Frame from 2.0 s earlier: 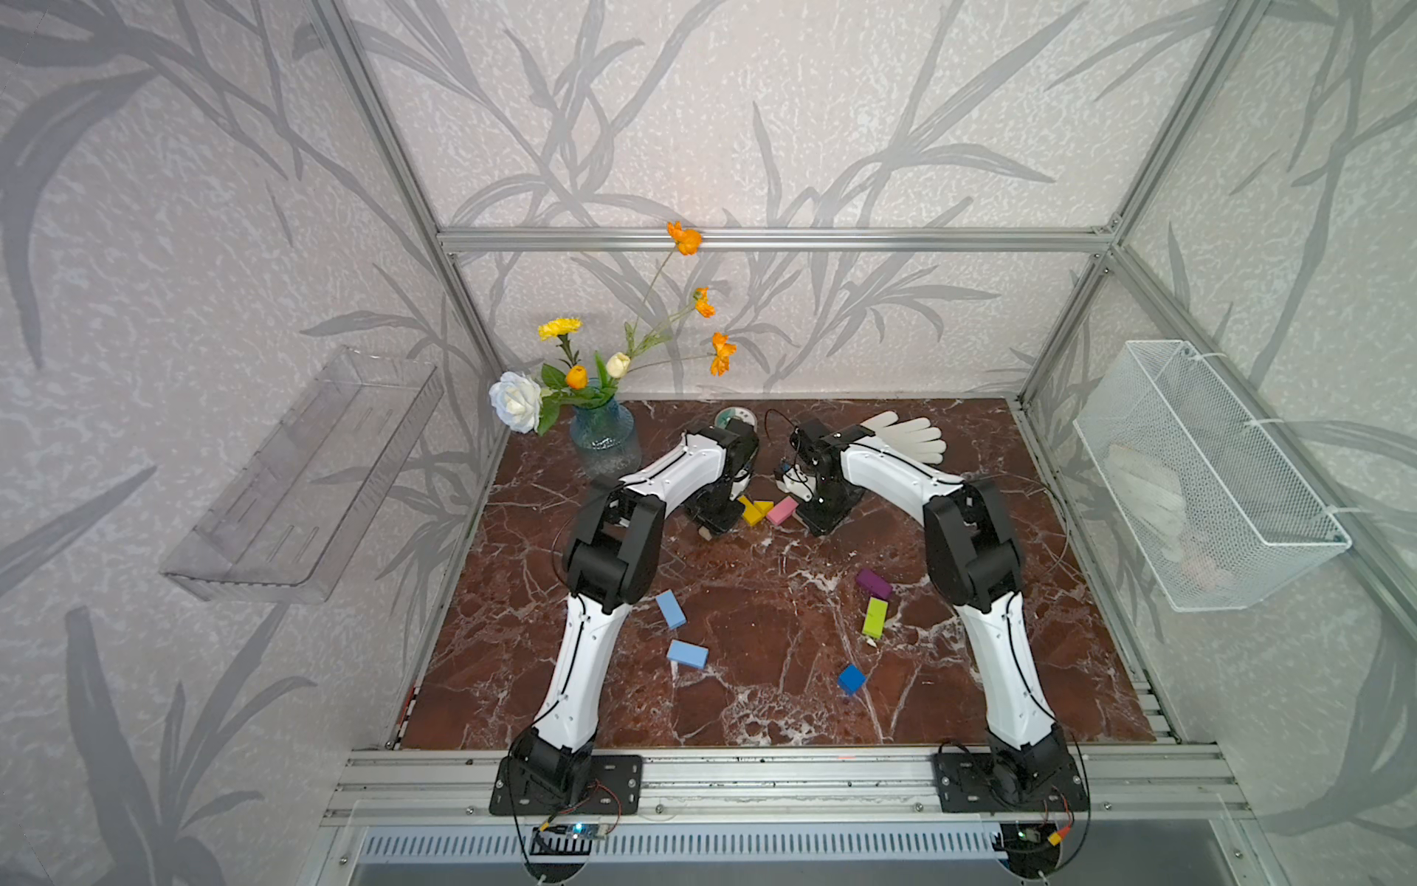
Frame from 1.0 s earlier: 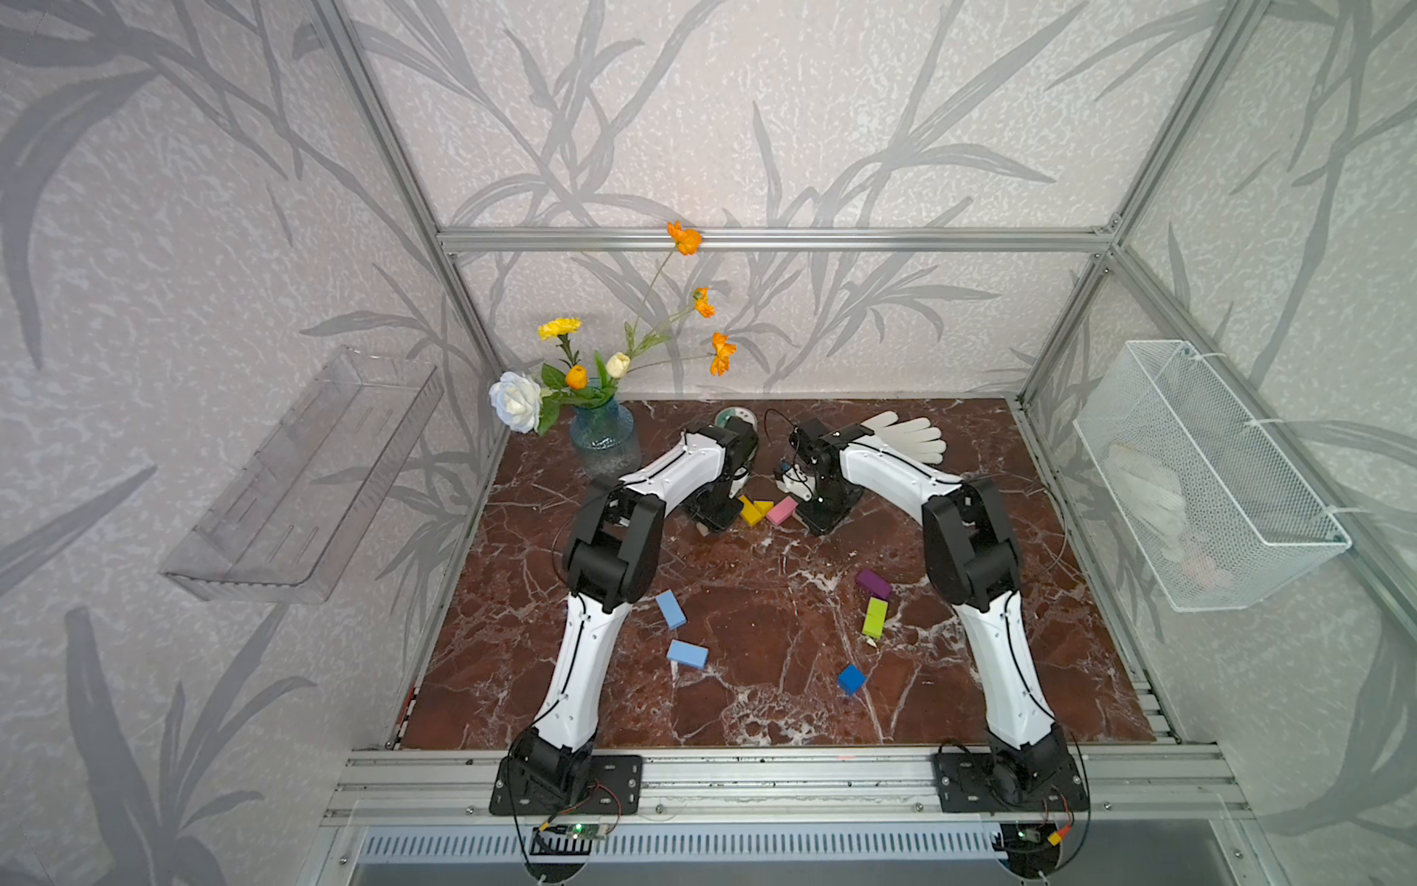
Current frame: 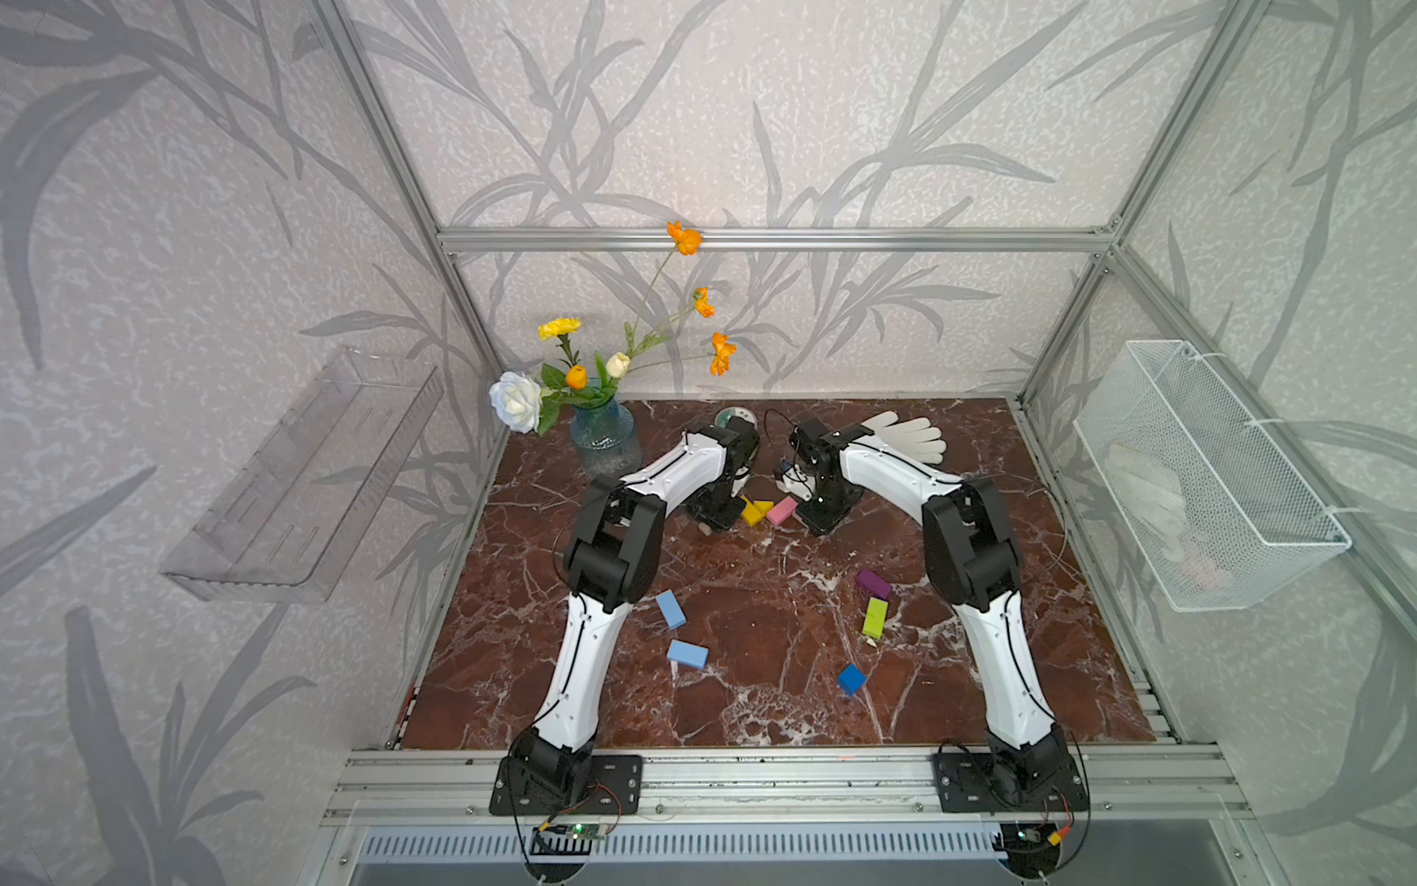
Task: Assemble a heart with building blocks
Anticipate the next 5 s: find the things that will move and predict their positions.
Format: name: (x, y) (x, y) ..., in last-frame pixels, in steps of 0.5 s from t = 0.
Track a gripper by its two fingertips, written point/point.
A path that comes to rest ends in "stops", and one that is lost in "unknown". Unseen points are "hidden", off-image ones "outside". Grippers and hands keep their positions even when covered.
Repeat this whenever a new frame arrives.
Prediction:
left gripper: (708, 512)/(722, 525) (708, 512)/(722, 525) (708, 512)/(722, 525) (708, 512)/(722, 525) (702, 513)/(724, 530) (692, 506)/(721, 525) (663, 566)/(699, 570) (648, 617)/(688, 611) (650, 620)/(689, 613) (655, 614)/(686, 607) (663, 607)/(684, 603)
right gripper: (808, 527)/(819, 516) (808, 527)/(819, 516) (808, 527)/(819, 516) (808, 527)/(819, 516) (807, 530)/(823, 513) (809, 528)/(830, 506) (849, 571)/(871, 547) (869, 602)/(893, 577) (860, 597)/(886, 574) (862, 591)/(881, 573) (867, 588)/(880, 575)

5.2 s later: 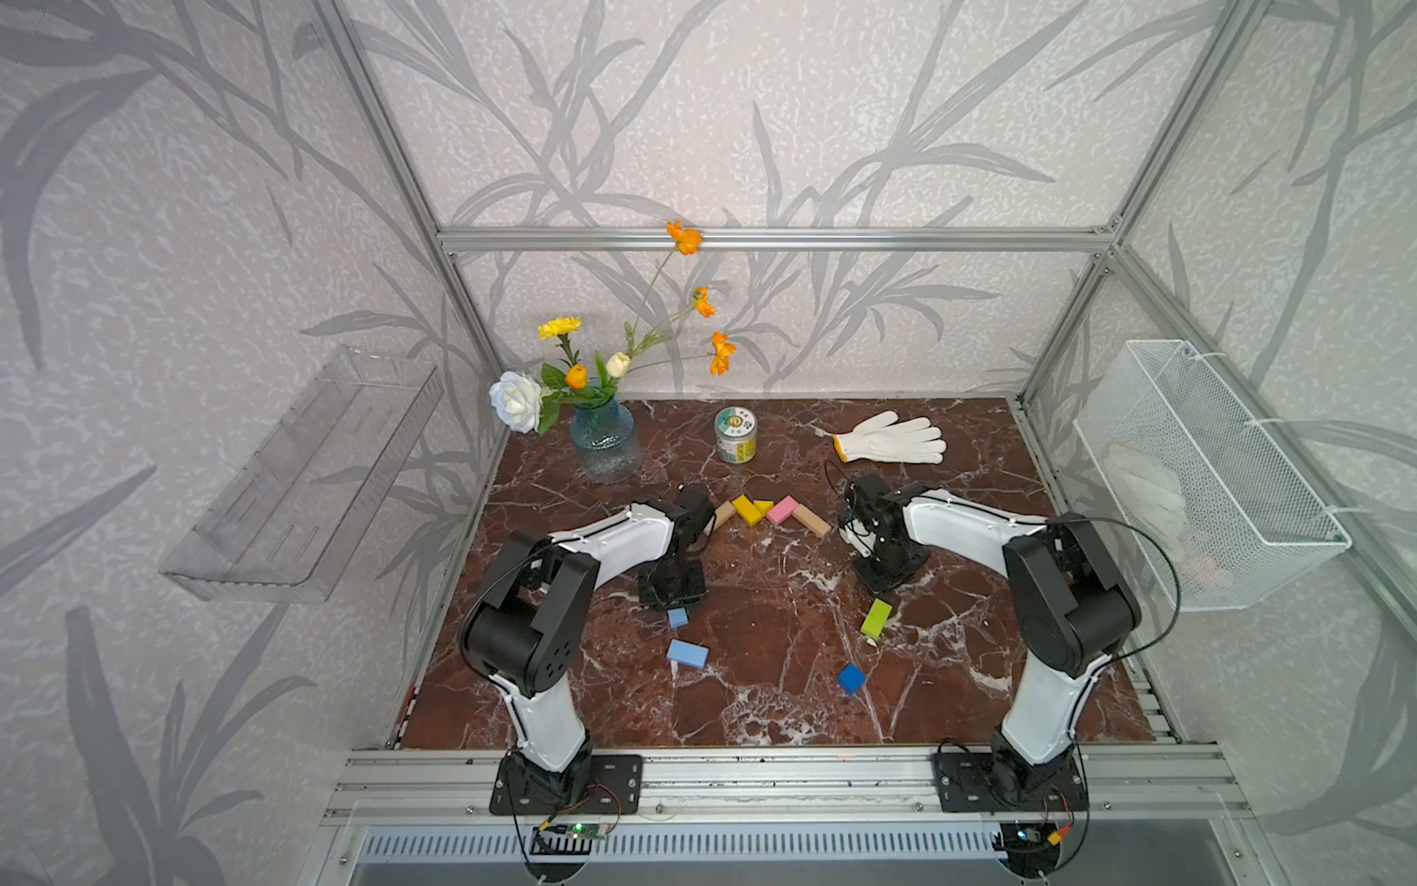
light blue block: (675, 609) (675, 609) (693, 591) (708, 573) (715, 563) (720, 556) (717, 554) (701, 546) stops
left gripper: (666, 605)/(684, 602) (666, 602)/(684, 600) (682, 589)/(700, 583) (699, 573)/(714, 564) (705, 563)/(720, 554) (708, 556)/(724, 547) (706, 554)/(722, 545) (691, 548)/(706, 537) stops
right gripper: (868, 587)/(881, 576) (866, 583)/(883, 576) (841, 558)/(859, 560) (827, 562)/(844, 568) (821, 559)/(837, 565) (817, 554)/(832, 560) (817, 554)/(832, 560) (829, 555)/(847, 562) (832, 550)/(849, 557) stops

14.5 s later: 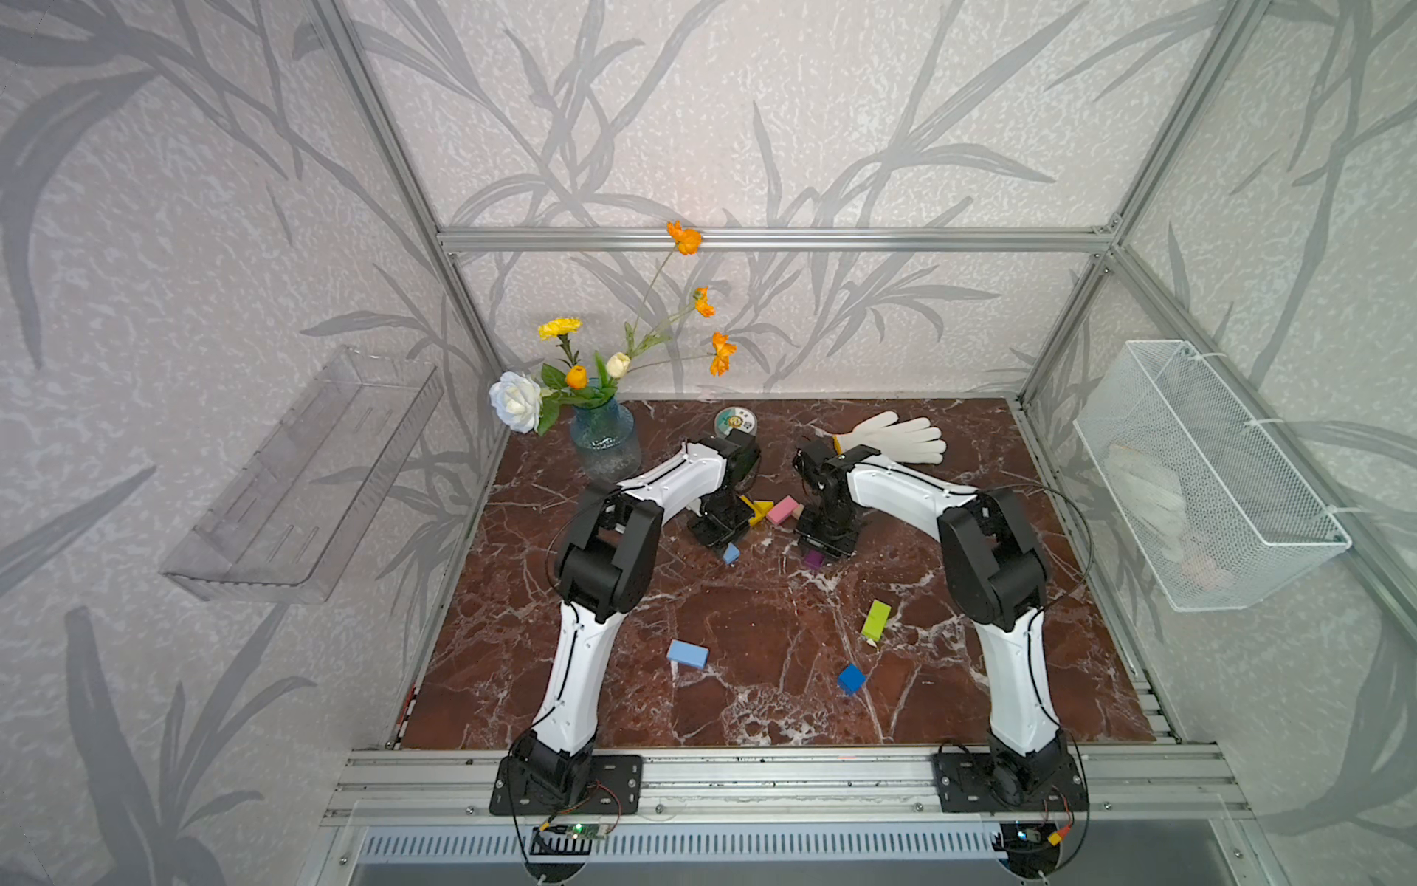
left gripper: (717, 547)/(731, 538) (717, 547)/(732, 538) (717, 547)/(733, 538) (717, 547)/(733, 538) (717, 547)/(733, 538) (716, 547)/(733, 536) (710, 540)/(735, 527) (695, 547)/(729, 529) (659, 608)/(696, 584) (665, 651)/(700, 627) (677, 661)/(708, 639)
right gripper: (813, 545)/(828, 554) (811, 542)/(827, 551) (810, 540)/(826, 549) (810, 539)/(826, 548) (810, 538)/(826, 547) (805, 536)/(831, 551) (803, 535)/(836, 552) (816, 544)/(855, 562) (872, 595)/(917, 612) (869, 629)/(915, 645) (855, 610)/(897, 626)

